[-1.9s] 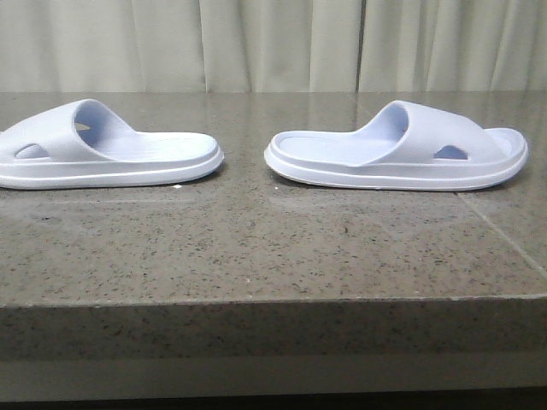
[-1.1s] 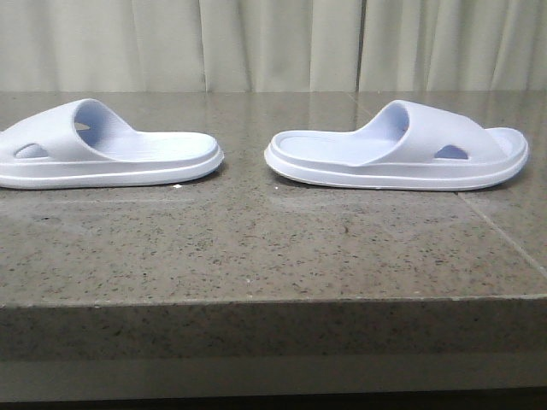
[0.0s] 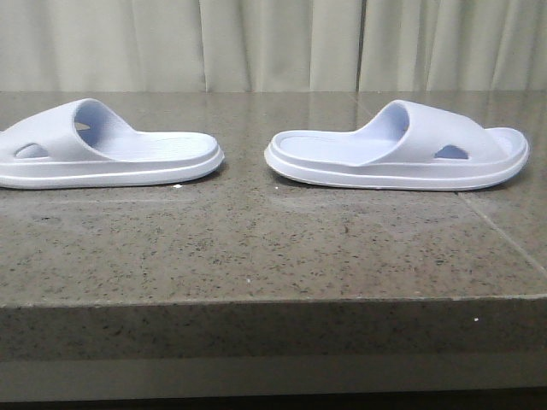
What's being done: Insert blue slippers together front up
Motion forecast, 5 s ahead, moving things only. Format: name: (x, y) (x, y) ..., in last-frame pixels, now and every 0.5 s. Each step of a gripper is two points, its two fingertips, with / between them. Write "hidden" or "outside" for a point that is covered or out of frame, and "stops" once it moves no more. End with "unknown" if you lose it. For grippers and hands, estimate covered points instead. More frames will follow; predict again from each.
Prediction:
pale blue slipper: (103, 152) (103, 152) (103, 152) (103, 152) (103, 152) (103, 152) (107, 152) (115, 151) (119, 148) (122, 141) (125, 137)
robot's left gripper: outside outside outside outside outside outside (11, 171)/(38, 149) (27, 172)/(34, 166) (33, 131)/(38, 126) (28, 87)/(32, 82) (31, 88)/(35, 83)

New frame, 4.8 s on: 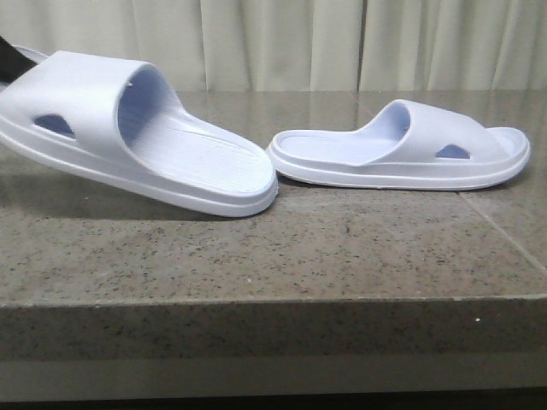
pale blue slipper: (125, 137) (125, 137) (125, 137) (125, 137) (125, 137) (125, 137) (125, 137) (131, 128) (183, 131) (245, 139) (236, 151)
pale blue slipper: (401, 153) (401, 153) (401, 153) (401, 153) (399, 153) (394, 154) (393, 153) (424, 139) (445, 111) (450, 88) (394, 102)
robot's left gripper: (31, 88)/(35, 83) (31, 88)/(35, 83) (31, 88)/(35, 83) (31, 88)/(35, 83) (31, 88)/(35, 83) (31, 88)/(35, 83) (31, 88)/(35, 83) (34, 77)/(38, 72) (158, 58)/(162, 52) (177, 121)/(180, 116) (150, 148)/(154, 142)
robot's right gripper: outside outside outside (543, 80)/outside (520, 127)/outside (485, 147)/(503, 163) (484, 152)/(495, 162) (508, 127)/(516, 134) outside outside (515, 60)/(524, 69)

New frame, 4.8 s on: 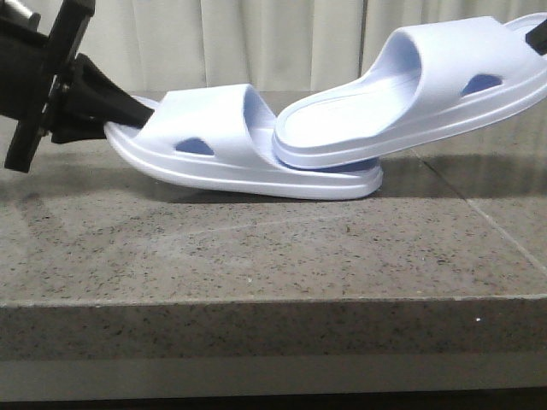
pale blue slipper: (236, 149) (235, 155) (221, 156) (220, 156) (224, 155) (231, 155) (243, 157) (244, 162) stops
pale blue slipper: (417, 92) (357, 118) (301, 127) (298, 128) (304, 126) (314, 123) (327, 124) (323, 125) stops
robot's left gripper: (155, 128)/(158, 123) (150, 147)/(153, 142) (140, 150)/(144, 145) (138, 151)/(142, 146) (143, 147)/(146, 142) (145, 147)/(148, 142) (156, 149)/(160, 144) (146, 159)/(167, 131) (19, 98)/(62, 82) outside outside
robot's right gripper: (543, 40)/outside (453, 87)/(461, 96) (389, 109)/(398, 117) (385, 110)/(393, 118) (402, 109)/(425, 129) (519, 34)/outside outside outside outside outside outside

